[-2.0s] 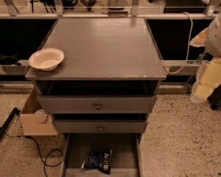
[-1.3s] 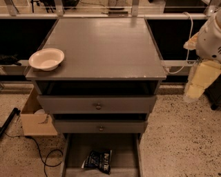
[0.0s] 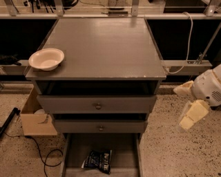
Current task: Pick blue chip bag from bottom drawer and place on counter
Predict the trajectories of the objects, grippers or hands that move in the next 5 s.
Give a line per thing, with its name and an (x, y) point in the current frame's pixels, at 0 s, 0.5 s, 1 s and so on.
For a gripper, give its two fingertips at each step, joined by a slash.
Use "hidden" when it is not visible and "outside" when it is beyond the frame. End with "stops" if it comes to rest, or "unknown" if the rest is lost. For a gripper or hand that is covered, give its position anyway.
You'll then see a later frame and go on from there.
robot gripper with yellow fingers: (179, 130)/(174, 90) (176, 134)/(169, 94) (174, 136)/(165, 97) (171, 146)/(164, 110) (165, 160)/(165, 124) (157, 163)/(162, 130) (153, 161)/(161, 132) (149, 159)/(158, 133) (136, 155)/(148, 133) (127, 156)/(140, 135) (121, 159)/(134, 140)

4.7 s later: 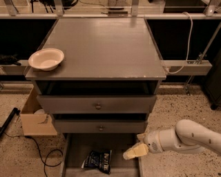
robot gripper with yellow fingers: (124, 156)/(137, 136) (119, 160)/(133, 142) (114, 165)/(129, 148) (110, 167)/(127, 154) (111, 167)/(129, 156) (110, 166)/(130, 156) (107, 168)/(126, 153) (103, 171)/(124, 152) (101, 174)/(124, 151) (99, 174)/(126, 152) (98, 175)/(124, 153)

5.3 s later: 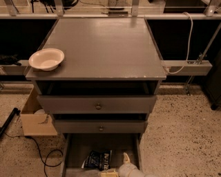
robot gripper with yellow fingers: (99, 175)/(125, 153) (101, 171)/(126, 153) (104, 169)/(128, 152) (107, 166)/(132, 151) (111, 164)/(135, 151) (105, 165)/(129, 151) (102, 167)/(125, 153) (100, 167)/(123, 154) (98, 169)/(122, 155) (97, 169)/(121, 156) (95, 167)/(119, 155)

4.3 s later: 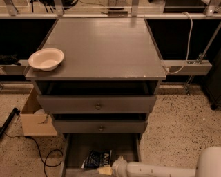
blue chip bag: (98, 161) (98, 161) (98, 161) (98, 161) (98, 161) (99, 160) (100, 159) (101, 158) (104, 156) (107, 153) (111, 151)
robot gripper with yellow fingers: (97, 170)/(121, 156) (96, 168)/(120, 155) (94, 166)/(118, 154) (93, 165)/(116, 153) (92, 167)/(115, 155) (96, 165)/(111, 156) (99, 163)/(107, 158) (102, 161)/(105, 159) (105, 159)/(108, 156) (109, 155)/(112, 153) (112, 153)/(115, 150)

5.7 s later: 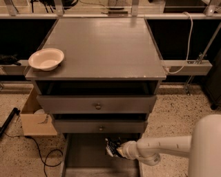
blue chip bag: (115, 148) (130, 146) (138, 146) (141, 144) (137, 140) (138, 135) (142, 132) (141, 132) (139, 129) (141, 118) (139, 115)
robot gripper with yellow fingers: (117, 149)/(119, 147) (131, 148)/(134, 145) (140, 148)/(142, 145) (143, 147)/(145, 144) (140, 143)/(143, 139) (141, 138)/(145, 134) (145, 136)/(148, 130) (144, 135)/(147, 129) (143, 133)/(146, 128) (144, 122)/(147, 116) (143, 119)/(146, 113)

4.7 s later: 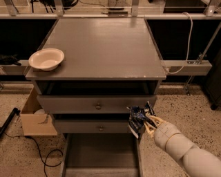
blue chip bag: (141, 118) (138, 113) (135, 105) (134, 95) (134, 92) (135, 91) (141, 94) (148, 89) (149, 76) (146, 72) (143, 74)
robot gripper with yellow fingers: (144, 122)/(147, 116) (142, 117)/(145, 111) (139, 108)/(141, 102) (139, 97)/(141, 91) (140, 93)/(142, 87) (141, 92)/(144, 86) (146, 95)/(149, 89) (154, 91)/(156, 85) (155, 78)/(157, 71) (153, 74)/(155, 68) (149, 76)/(152, 70)

